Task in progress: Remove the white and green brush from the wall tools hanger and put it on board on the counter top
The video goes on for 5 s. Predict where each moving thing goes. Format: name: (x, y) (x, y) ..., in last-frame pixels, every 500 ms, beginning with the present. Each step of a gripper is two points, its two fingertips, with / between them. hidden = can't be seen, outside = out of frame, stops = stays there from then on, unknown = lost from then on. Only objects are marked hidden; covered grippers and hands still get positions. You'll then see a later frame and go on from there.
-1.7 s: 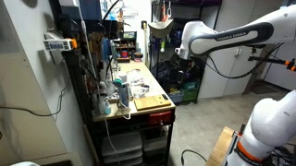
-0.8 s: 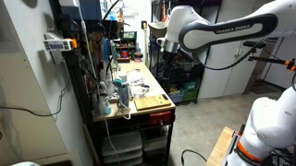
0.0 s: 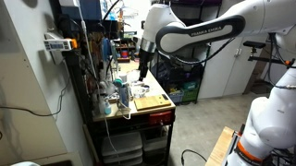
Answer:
gripper: (140, 70)/(141, 80) (136, 67)/(135, 77) (129, 61)/(126, 71) (126, 62)/(122, 70) (123, 61)/(120, 69) (121, 60)/(118, 67) (118, 61)/(114, 66) (116, 61)/(113, 65) stops

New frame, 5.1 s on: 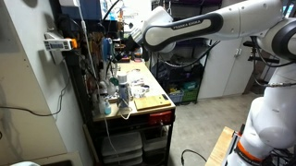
white and green brush: (114, 63) (114, 59) (116, 58) (118, 58) (121, 56) (124, 54) (130, 57) (138, 63) (145, 68) (150, 72) (151, 75)
gripper: (115, 60)/(114, 62) (115, 56)/(113, 58) (116, 56)/(115, 57) (120, 56)/(119, 57) (121, 55)/(120, 56) (124, 52)/(123, 53) (129, 55)/(128, 56) (139, 60)/(138, 61) (150, 67)/(148, 67) (150, 68)/(148, 68) (153, 72)/(150, 72)

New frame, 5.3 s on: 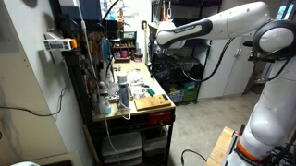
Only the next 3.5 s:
white and green brush: (153, 79) (157, 88) (156, 92) (154, 95) (152, 97) stops
gripper: (154, 77)/(152, 78) (159, 86)/(157, 87) (162, 91)/(159, 92) (158, 94)/(156, 94) (155, 94)/(152, 94) (153, 96)/(151, 96) (156, 89)/(149, 90) (158, 69)/(148, 70)

